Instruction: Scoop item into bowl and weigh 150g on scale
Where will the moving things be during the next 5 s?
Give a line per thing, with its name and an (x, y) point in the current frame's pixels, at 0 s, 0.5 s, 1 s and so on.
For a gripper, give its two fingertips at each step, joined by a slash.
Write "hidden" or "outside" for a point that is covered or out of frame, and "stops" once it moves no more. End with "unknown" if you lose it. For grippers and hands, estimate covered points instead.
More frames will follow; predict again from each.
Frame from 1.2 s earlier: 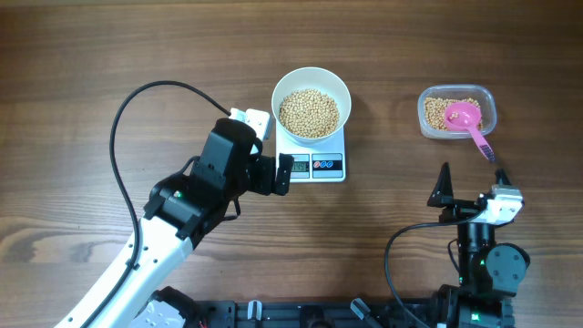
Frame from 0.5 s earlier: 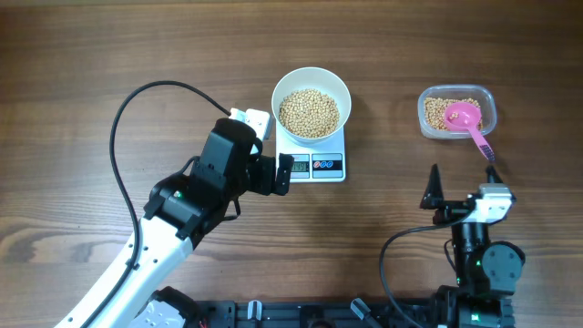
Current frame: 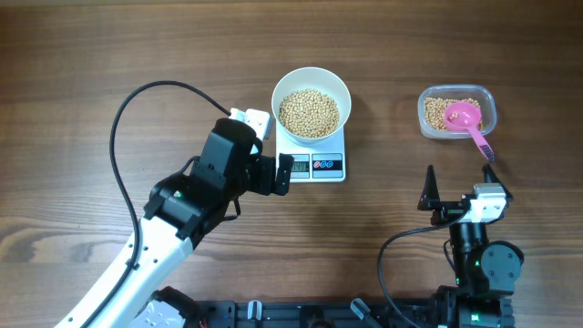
robot's left gripper: (247, 149)/(292, 161) (247, 149)/(292, 161) (247, 149)/(292, 161) (247, 148)/(292, 161) (247, 149)/(292, 161) (246, 141)/(292, 153) (223, 155)/(269, 168) (175, 163)/(222, 167) (149, 168)/(199, 166) (158, 172)/(207, 175) (155, 173)/(204, 175)

